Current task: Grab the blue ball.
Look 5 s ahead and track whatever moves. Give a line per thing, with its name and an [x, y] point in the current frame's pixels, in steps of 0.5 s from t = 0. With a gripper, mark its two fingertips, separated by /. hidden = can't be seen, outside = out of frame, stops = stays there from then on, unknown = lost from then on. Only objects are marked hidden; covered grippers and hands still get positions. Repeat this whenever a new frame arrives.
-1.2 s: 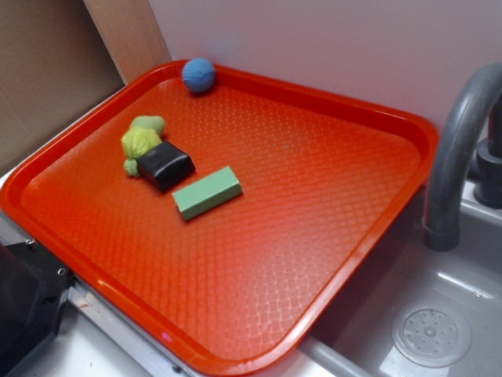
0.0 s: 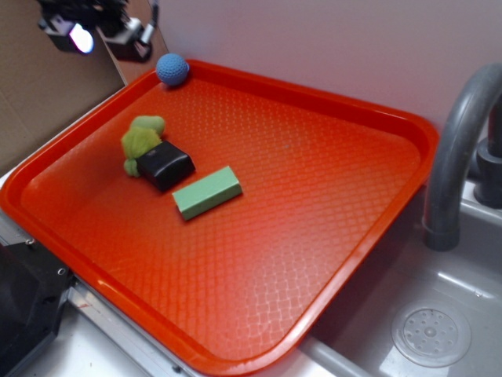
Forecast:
blue dimpled ball: [172, 69] [171, 69] [171, 70] [171, 70] [171, 70] [171, 70] [169, 70] [169, 71] [164, 66] [152, 55] [145, 48]
robot's right gripper: [99, 47]/[145, 54] [110, 60]/[156, 66] [119, 60]/[164, 65] [135, 59]/[179, 59] [137, 59]/[181, 59] [146, 63]/[189, 63] [148, 71]/[190, 74] [156, 72]/[182, 75] [157, 72]/[179, 74] [157, 73]/[178, 75] [117, 28]/[140, 39]

